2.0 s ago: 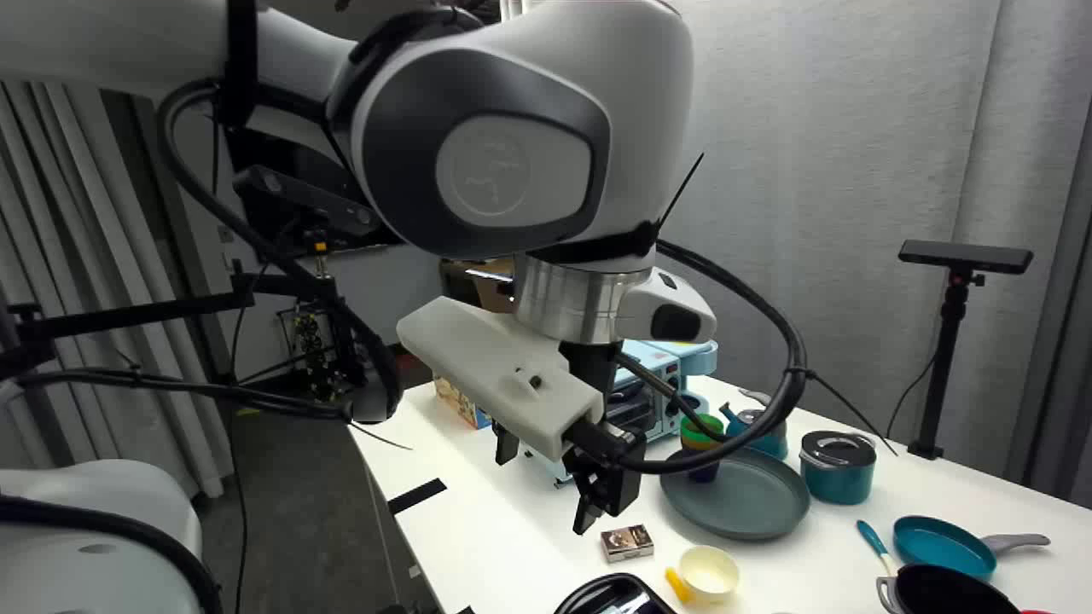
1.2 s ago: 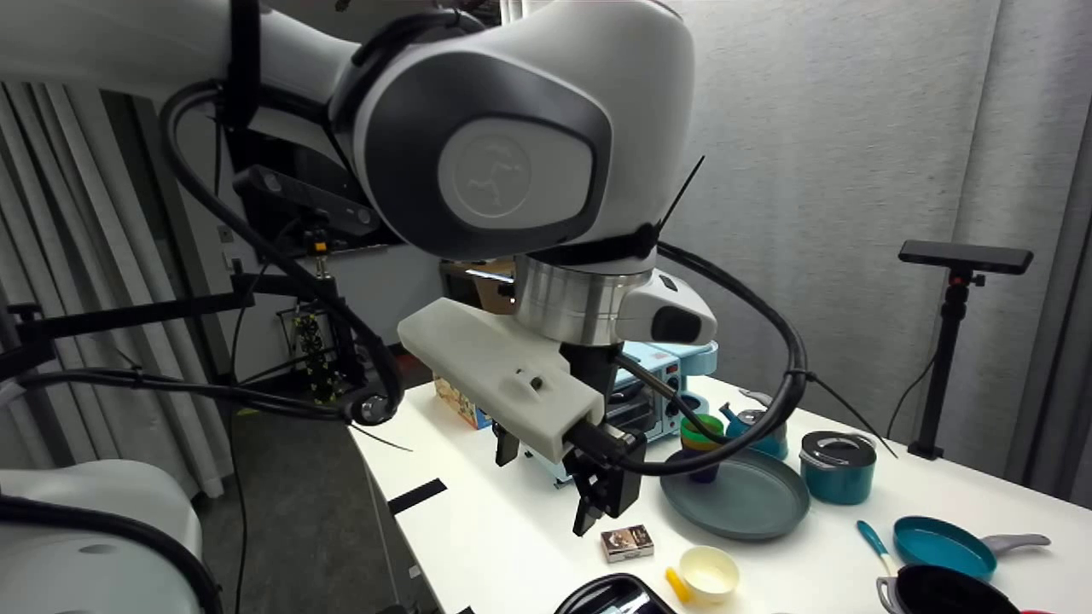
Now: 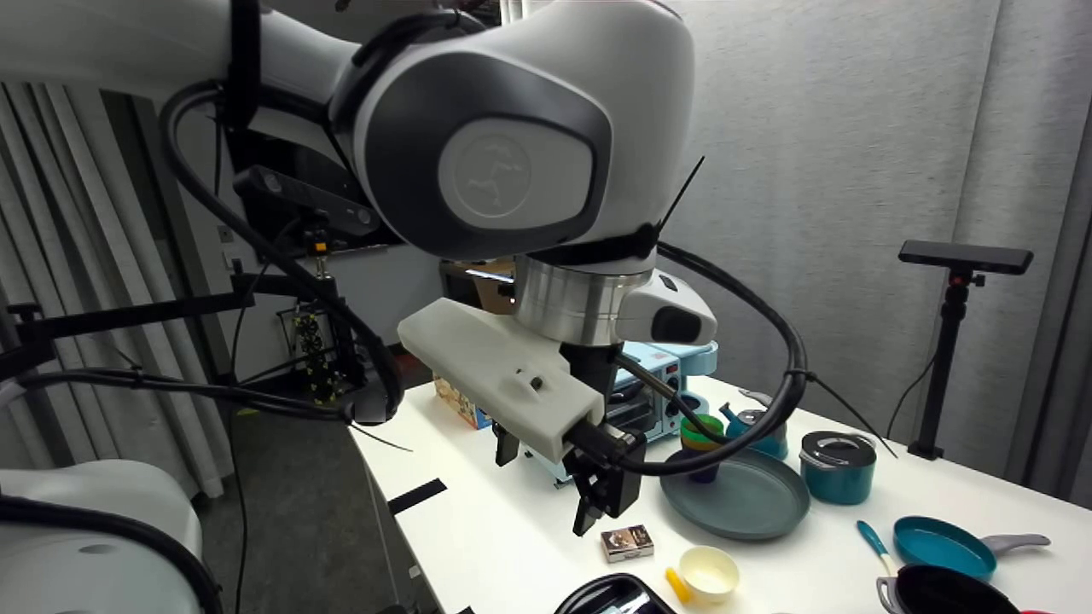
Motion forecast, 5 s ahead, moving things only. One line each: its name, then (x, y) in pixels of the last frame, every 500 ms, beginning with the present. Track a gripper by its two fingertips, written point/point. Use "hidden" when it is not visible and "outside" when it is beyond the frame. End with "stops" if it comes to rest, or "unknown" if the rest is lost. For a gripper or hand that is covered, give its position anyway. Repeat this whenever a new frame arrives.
gripper: (584, 527)/(512, 465) (584, 527)/(512, 465) (584, 527)/(512, 465) (584, 527)/(512, 465) (584, 527)/(512, 465) (584, 527)/(512, 465) (584, 527)/(512, 465) (611, 535)/(534, 476) (698, 547)/(614, 497) (741, 591)/(652, 539) (739, 595)/(651, 542)

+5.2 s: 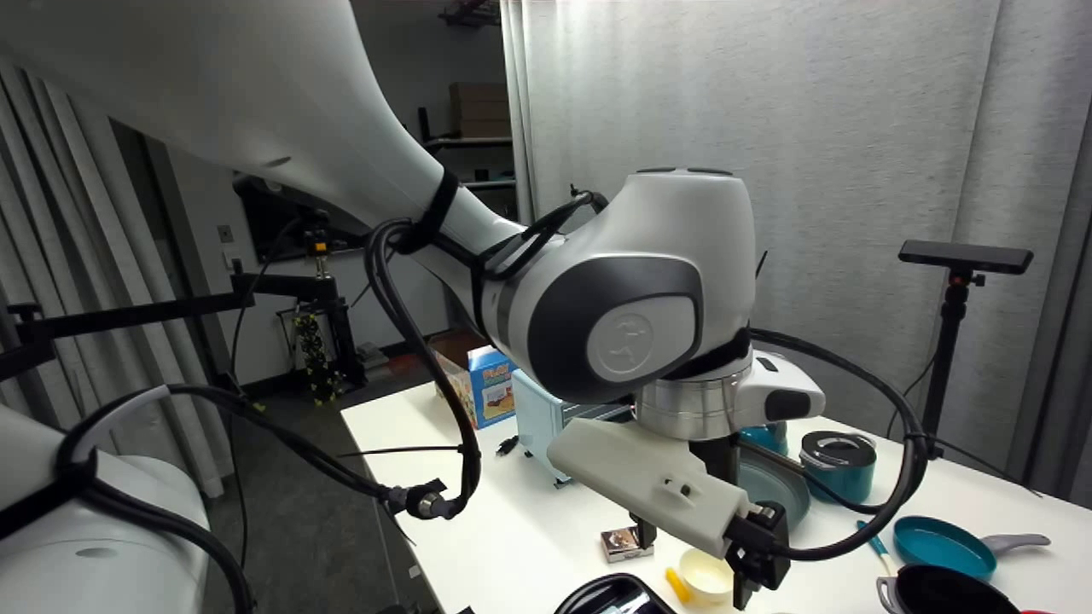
gripper: (741, 598)/(653, 546) (783, 586)/(693, 540) (826, 587)/(733, 544) (857, 591)/(764, 548) (858, 593)/(766, 551) outside/(809, 594) outside/(827, 602) outside/(824, 612) outside/(828, 607) outside/(815, 612) outside

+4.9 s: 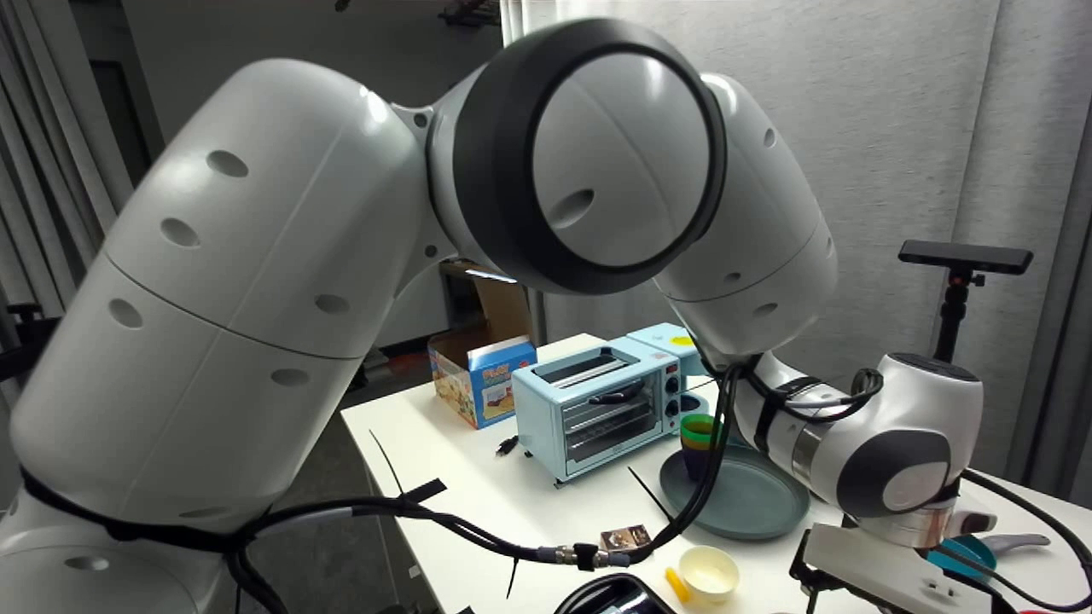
gripper: outside outside/(829, 606) outside outside outside/(784, 598) outside/(813, 608) outside/(810, 612) outside/(819, 611) outside outside outside

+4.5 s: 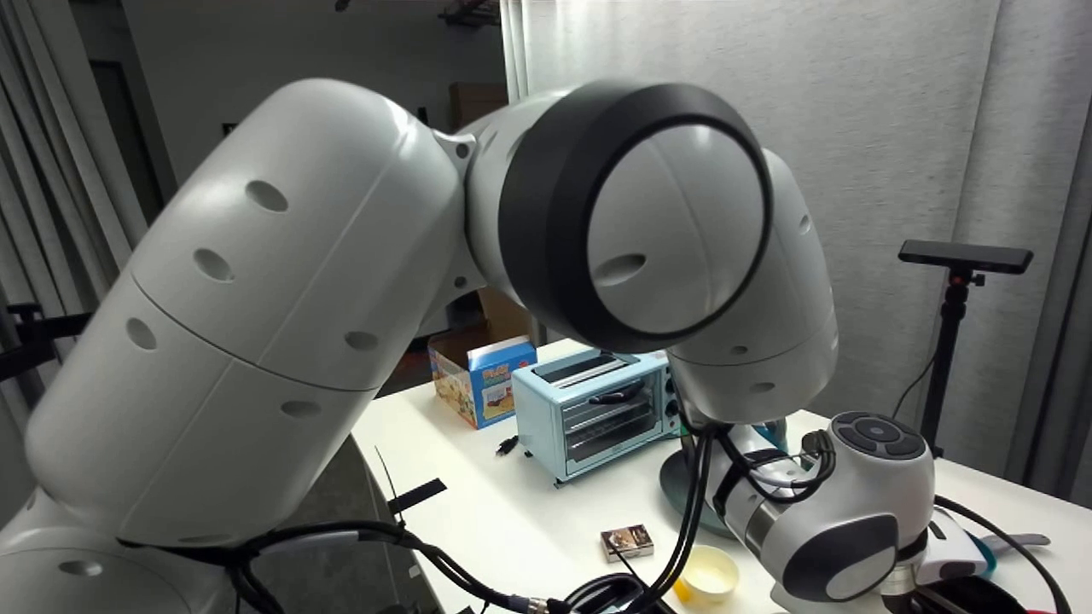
gripper: outside outside outside (812, 591)/(802, 588) (811, 584)/(801, 581) outside outside outside outside outside/(749, 612) (792, 609)/(719, 590)

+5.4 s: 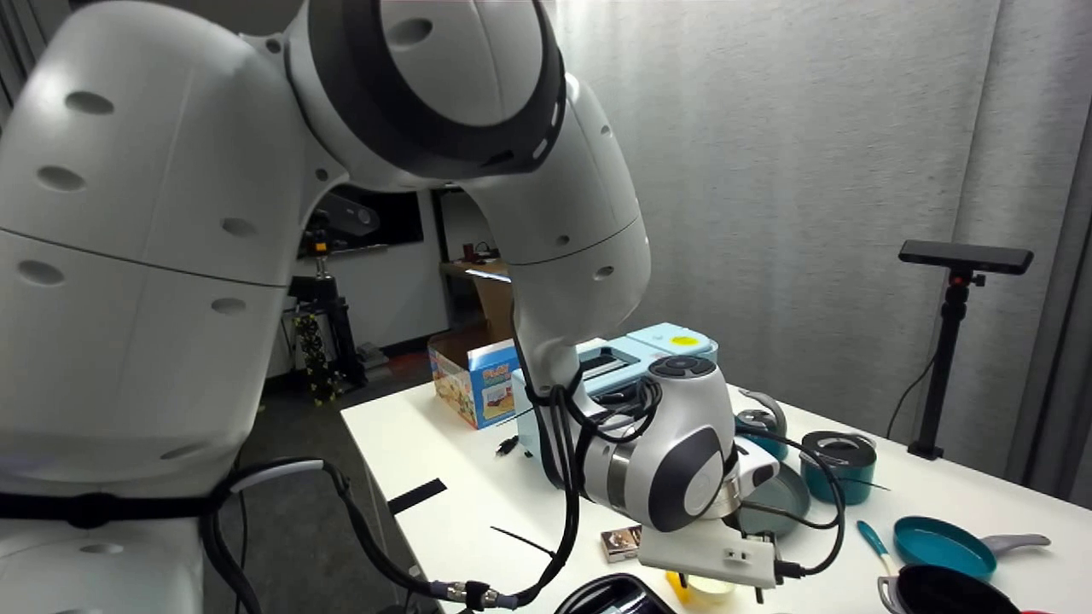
gripper: (756, 594)/(688, 581) (710, 573)/(670, 569) (656, 570)/(654, 570) (657, 577)/(657, 577) (683, 589)/(682, 589) (690, 612)/(689, 612) (702, 594)/(701, 594) (709, 587)/(708, 587) (724, 586)/(724, 586) (730, 594)/(729, 594) (720, 586)/(719, 586)

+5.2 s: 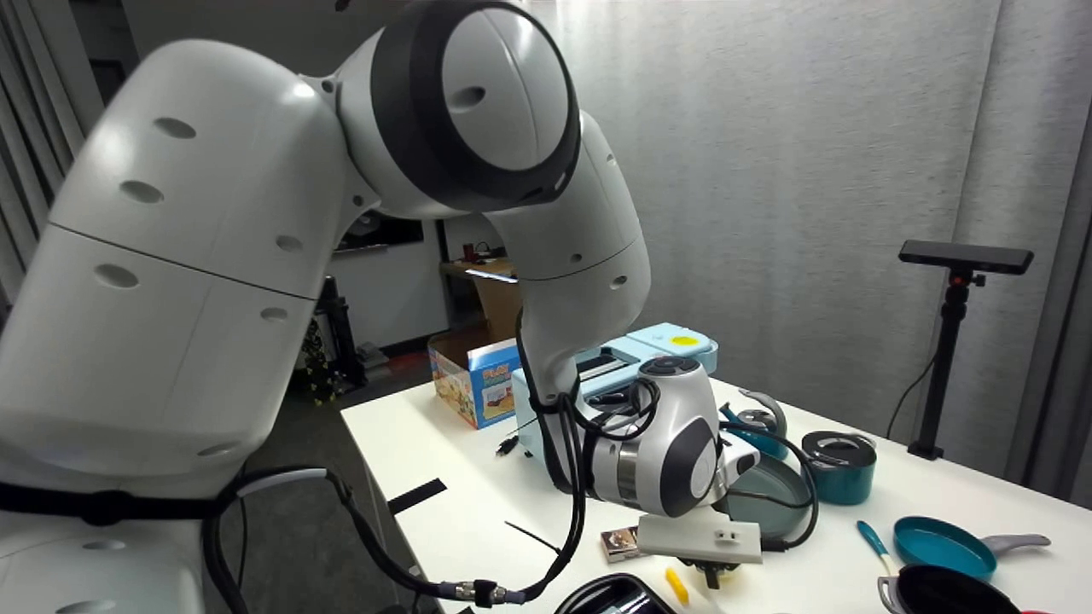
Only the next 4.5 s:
gripper: (713, 581)/(712, 581) (702, 583)/(701, 583) (670, 583)/(655, 582) (678, 574)/(628, 573) (702, 553)/(639, 554) (717, 572)/(652, 567) (712, 578)/(648, 568) (715, 590)/(653, 578) (713, 597)/(660, 586) (701, 588)/(682, 585)

